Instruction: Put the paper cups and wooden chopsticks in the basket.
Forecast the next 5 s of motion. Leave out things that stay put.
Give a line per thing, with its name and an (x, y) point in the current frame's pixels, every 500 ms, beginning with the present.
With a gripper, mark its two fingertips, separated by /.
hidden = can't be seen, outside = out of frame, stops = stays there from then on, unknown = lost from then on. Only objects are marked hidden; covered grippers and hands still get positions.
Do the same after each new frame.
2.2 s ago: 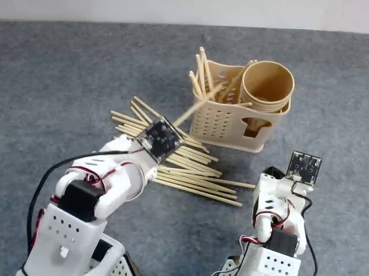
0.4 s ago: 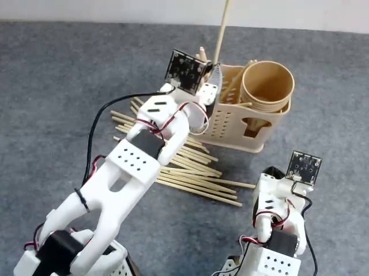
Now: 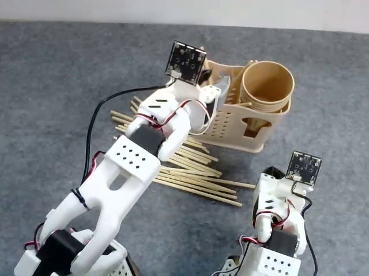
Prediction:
left gripper: (211, 70)/(228, 76) (204, 80)/(224, 86) (180, 109)/(197, 116) (161, 152)/(173, 159) (101, 175)/(109, 178) (77, 187)/(84, 187) (79, 185)/(85, 186) stops
right gripper: (268, 171)/(273, 170) (268, 171)/(273, 170) (268, 171)/(273, 170) (268, 171)/(273, 170) (265, 174)/(271, 172) (262, 182)/(268, 180) (251, 178)/(258, 175) (210, 184)/(219, 176) (187, 189)/(196, 177) (182, 190)/(190, 179) (182, 189)/(187, 180)

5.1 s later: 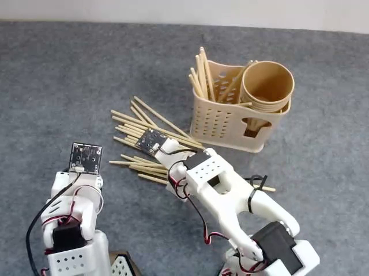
wooden chopstick: (190, 190) (189, 196) (189, 197) (193, 174) (197, 151) (204, 109) (224, 63) (225, 81) (225, 99) (225, 107) (226, 108)
right gripper: (182, 189)/(187, 181) (181, 195)/(185, 189) (182, 195)/(185, 191) (187, 173)/(192, 170) (192, 151)/(198, 148) (198, 104)/(206, 102) (219, 49)/(229, 49) (221, 48)/(233, 46) (222, 47)/(237, 43) (212, 67)/(228, 63) (191, 108)/(206, 103)

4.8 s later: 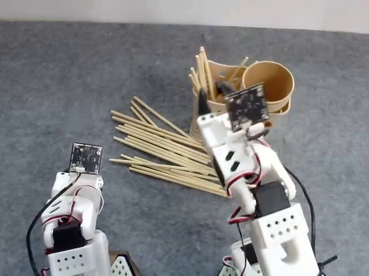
wooden chopstick: (180, 182) (180, 182) (180, 182) (180, 182) (180, 183) (178, 186) (177, 196) (186, 210) (183, 186) (180, 162) (192, 133)
right gripper: (202, 88)/(217, 84) (179, 137)/(193, 131) (175, 175)/(186, 166) (178, 187)/(187, 176) (177, 185)/(184, 175) (175, 188)/(180, 181) (176, 198)/(179, 194) (180, 210)/(184, 206) (178, 187)/(183, 184) (176, 163)/(183, 161) (187, 134)/(194, 133)

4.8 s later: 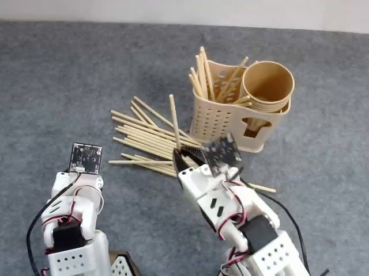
wooden chopstick: (179, 148) (211, 111) (238, 72) (228, 57) (223, 85) (222, 101) stops
right gripper: (175, 150)/(182, 147) (204, 112)/(211, 112) (229, 71)/(236, 74) (223, 50)/(232, 51) (209, 64)/(223, 63) (182, 109)/(197, 103) (155, 161)/(167, 151) (159, 174)/(169, 162) (163, 171)/(171, 160) (164, 168)/(169, 160) (165, 170)/(169, 164)

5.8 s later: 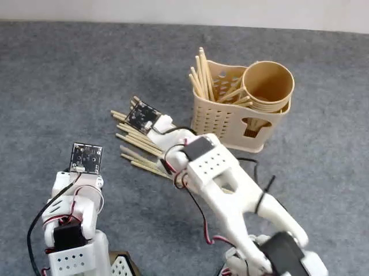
wooden chopstick: (167, 172) (163, 177) (160, 181) (156, 187) (158, 171) (154, 152) (176, 124) (226, 70) (238, 49) (226, 61) (211, 91)
right gripper: (165, 174)/(169, 170) (163, 179)/(167, 176) (161, 185)/(165, 182) (159, 191)/(162, 187) (159, 175)/(163, 171) (155, 160)/(160, 157) (175, 134)/(182, 132) (218, 77)/(226, 79) (230, 54)/(238, 57) (232, 49)/(244, 49) (214, 69)/(229, 65)

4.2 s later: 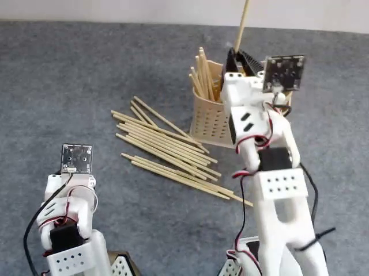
wooden chopstick: (238, 45) (218, 72) (206, 103) stops
wooden chopstick: (214, 189) (214, 189) (214, 189) (214, 189) (214, 189) (214, 189) (214, 189) (215, 189) (218, 188) (220, 187) (225, 205)
right gripper: (232, 48)/(239, 51) (232, 49)/(247, 48) (202, 82)/(217, 76) (177, 132)/(191, 125) (183, 165)/(195, 157) (198, 183)/(209, 173) (202, 188)/(212, 178) (204, 189)/(212, 179) (205, 187)/(212, 179) (207, 185)/(211, 180) (205, 198)/(209, 194)

